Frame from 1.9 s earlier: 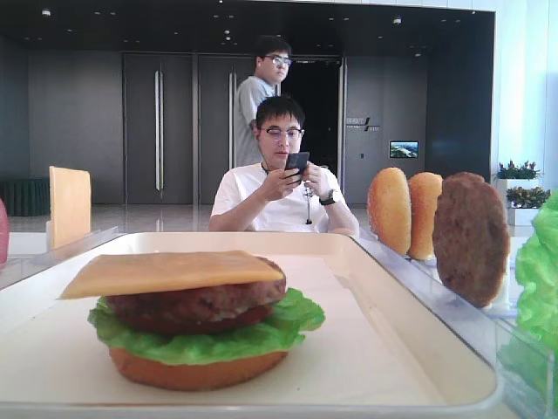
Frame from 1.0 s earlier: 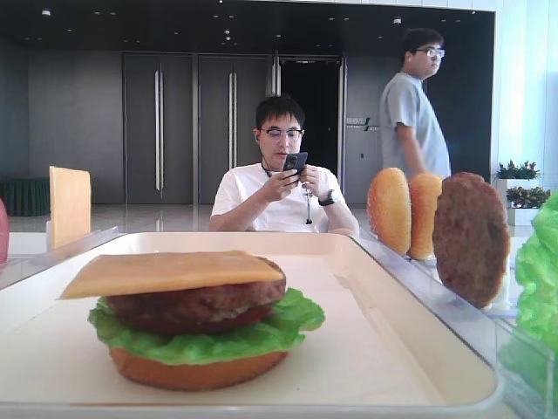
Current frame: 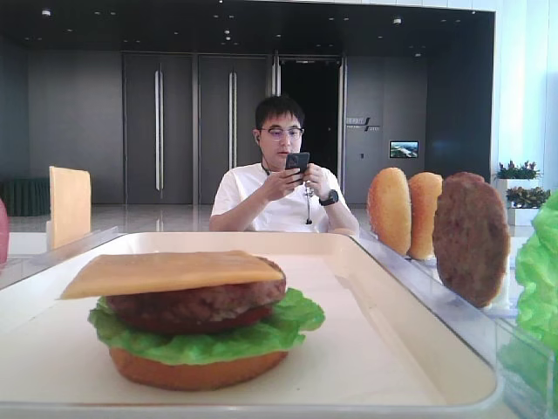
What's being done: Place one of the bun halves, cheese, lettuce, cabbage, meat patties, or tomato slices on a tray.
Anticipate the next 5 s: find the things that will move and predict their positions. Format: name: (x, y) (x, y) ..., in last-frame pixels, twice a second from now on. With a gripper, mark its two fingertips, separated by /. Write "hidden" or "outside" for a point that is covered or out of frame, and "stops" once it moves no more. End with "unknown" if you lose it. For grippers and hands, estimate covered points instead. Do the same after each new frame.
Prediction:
robot's right gripper: outside outside outside outside outside outside outside (524, 140)/outside (429, 136)/(487, 138) (358, 110)/(414, 116) (344, 153)/(399, 157)

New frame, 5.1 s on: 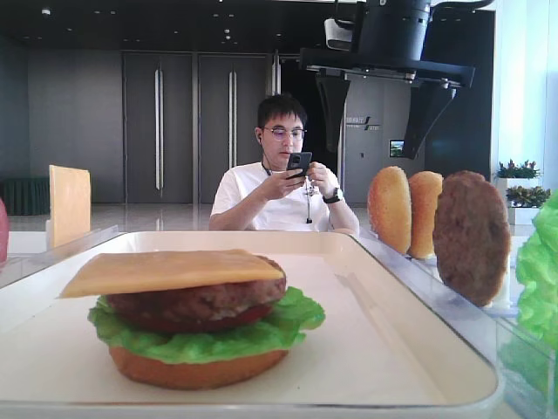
sesame top bun half: (390, 211) (390, 211) (390, 211) (390, 211) (389, 211) (388, 211) (387, 196) (387, 152) (386, 108) (390, 69) (407, 35)
robot's right gripper: (345, 155)/(399, 160) (356, 157)/(411, 161) (353, 181)/(407, 185) (347, 179)/(397, 183) (353, 189)/(399, 192) (370, 189)/(391, 189) (371, 189)/(390, 190) (363, 141)/(381, 142) (370, 92)/(388, 94) (374, 49)/(392, 51) (392, 15)/(412, 20)

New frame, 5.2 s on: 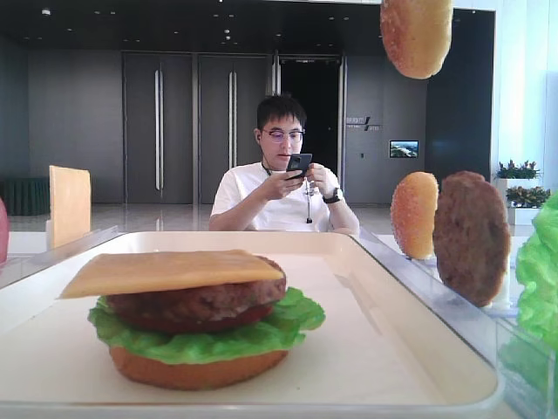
sesame top bun half: (416, 19) (492, 11) (548, 7) (529, 1) (524, 23) (504, 42) (389, 22) (275, 3) (210, 49) (165, 93) (153, 120)
robot's right gripper: outside outside outside outside outside outside outside outside outside/(282, 17) (198, 43)/(214, 79) (192, 54)/(207, 88)

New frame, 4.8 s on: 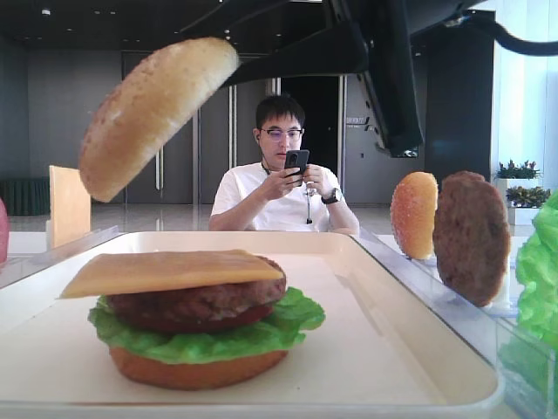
sesame top bun half: (157, 116) (144, 129) (139, 159) (135, 176) (137, 168) (153, 189) (157, 199) (162, 204) (174, 216) (187, 230) (194, 237)
robot's right gripper: (192, 54)/(207, 88) (181, 67)/(195, 100) (178, 116)/(193, 147) (175, 112)/(189, 144) (175, 107)/(189, 137) (186, 124)/(200, 153) (192, 137)/(207, 165) (191, 136)/(216, 181) (193, 121)/(238, 195) (219, 137)/(279, 216) (275, 128)/(340, 192)

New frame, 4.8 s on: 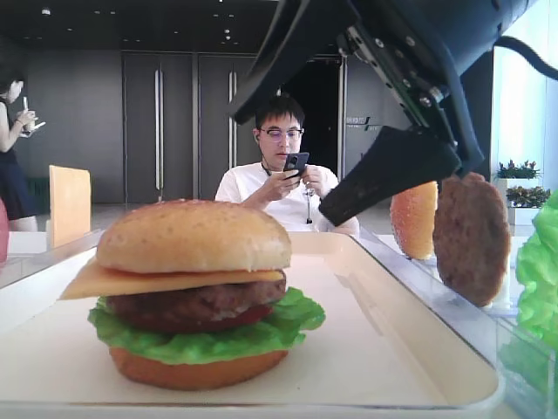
robot's right gripper: (242, 138)/(306, 210) (328, 68)/(390, 119) (482, 11)/(541, 13) outside outside outside outside outside outside outside outside

